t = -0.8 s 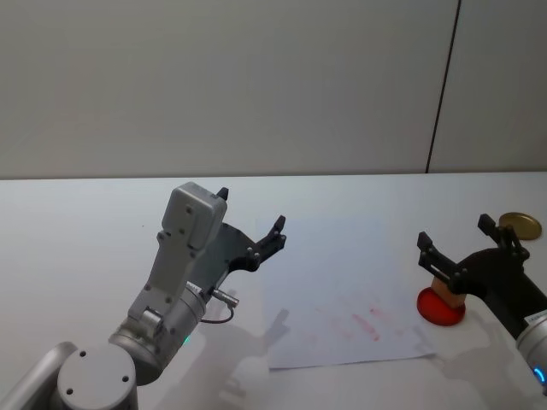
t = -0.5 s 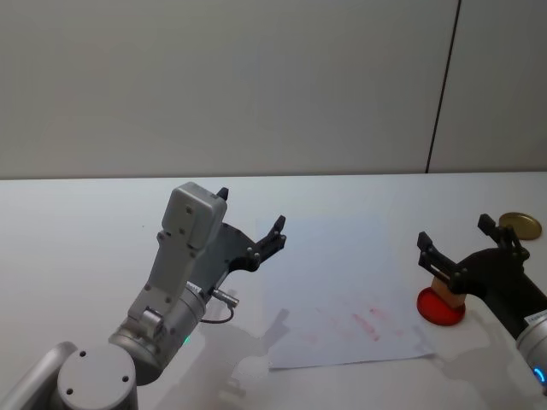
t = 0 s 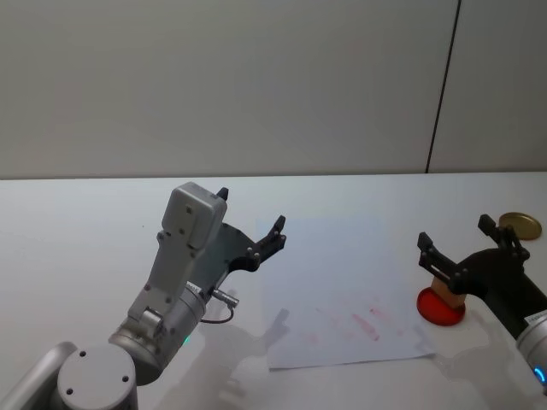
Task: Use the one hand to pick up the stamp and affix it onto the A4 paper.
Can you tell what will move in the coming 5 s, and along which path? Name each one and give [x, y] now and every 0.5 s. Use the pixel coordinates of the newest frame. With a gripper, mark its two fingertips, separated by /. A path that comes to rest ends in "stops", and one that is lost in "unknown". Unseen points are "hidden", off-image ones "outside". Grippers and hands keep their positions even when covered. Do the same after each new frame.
wooden block stamp: [450, 289] [450, 289] [450, 289] [450, 289] [450, 289] [447, 281] [427, 265] [382, 263] [345, 284] [328, 309] [323, 324]
robot's right gripper: [420, 241]/[477, 223] [423, 256]/[477, 237] [426, 284]/[476, 264] [429, 297]/[476, 277] [438, 297]/[468, 285] [448, 289]/[458, 285] [429, 270]/[439, 264] [379, 267]/[388, 261] [343, 292]/[353, 285] [328, 318]/[337, 311] [325, 335]/[334, 327]

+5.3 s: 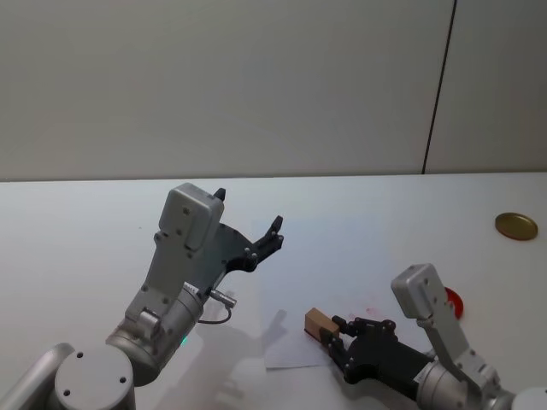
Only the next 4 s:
wooden block stamp: [322, 327] [325, 322] [343, 313] [384, 299] [426, 284] [449, 281] [446, 292] stops
robot's right gripper: [324, 336]/[333, 328] [324, 340]/[333, 332] [340, 300]/[350, 292] [394, 271]/[404, 265] [439, 277]/[450, 271] [449, 291]/[459, 285] [446, 300]/[456, 295] [437, 302]/[461, 289] [431, 278]/[476, 254]

